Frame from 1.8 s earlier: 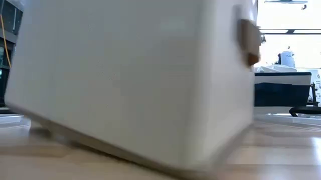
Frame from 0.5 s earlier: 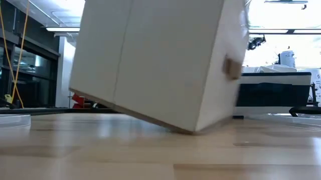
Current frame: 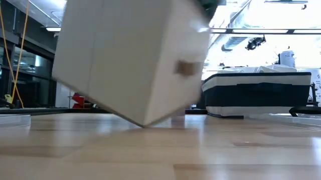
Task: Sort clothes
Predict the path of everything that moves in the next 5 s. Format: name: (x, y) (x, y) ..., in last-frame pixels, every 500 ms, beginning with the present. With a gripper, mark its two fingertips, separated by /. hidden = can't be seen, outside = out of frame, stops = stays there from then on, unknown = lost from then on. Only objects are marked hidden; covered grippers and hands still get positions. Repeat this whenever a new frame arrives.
beige fabric storage bin: (133, 48) (129, 50) (126, 53) (107, 55) (97, 57) (109, 59) (127, 64) (135, 69) (138, 71) (138, 71) (121, 72)
dark garment: hidden hidden (193, 42) hidden hidden hidden (179, 50) (171, 48) (168, 48) (168, 48) (154, 47)
left gripper: outside outside outside outside outside outside outside (109, 15)/(113, 15) outside (106, 12)/(110, 11) (112, 27)/(112, 26)
right gripper: (197, 21)/(201, 24) (186, 19)/(190, 22) (175, 18)/(179, 20) (166, 24)/(170, 27) (161, 27)/(165, 29) (148, 23)/(152, 25) (128, 14)/(131, 16) outside (225, 22)/(228, 21) (216, 48)/(219, 47) (188, 58)/(190, 59)

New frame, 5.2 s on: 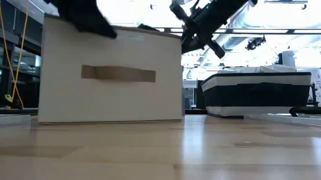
beige fabric storage bin: (110, 73) (107, 79) (99, 78) (100, 79) stops
dark garment: (144, 46) (132, 53) (127, 50) (128, 52) (124, 54) stops
left gripper: (116, 37)/(113, 36) (109, 52)/(107, 51) (97, 16)/(95, 14) (98, 25)/(97, 22) (101, 20)/(99, 17) (79, 6)/(77, 5) (75, 23)/(73, 20) (78, 37)/(76, 34) (78, 41)/(76, 38) stops
right gripper: (173, 54)/(176, 56) (185, 20)/(187, 21) outside outside outside outside (221, 3)/(223, 4) (231, 6)/(233, 8) (237, 16)/(239, 19) (240, 31)/(241, 33) (242, 70)/(244, 73)

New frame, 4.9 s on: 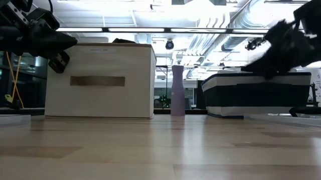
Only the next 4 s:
left gripper: (78, 42)/(76, 39) (78, 42)/(76, 39) (78, 42)/(76, 39) (78, 43)/(76, 40) (75, 29)/(74, 26) (73, 17)/(72, 14) (74, 15)/(72, 12) stops
right gripper: (240, 69)/(242, 71) (248, 78)/(250, 80) (249, 49)/(250, 52) (249, 39)/(250, 42) (249, 39)/(250, 42) (249, 41)/(250, 44) stops

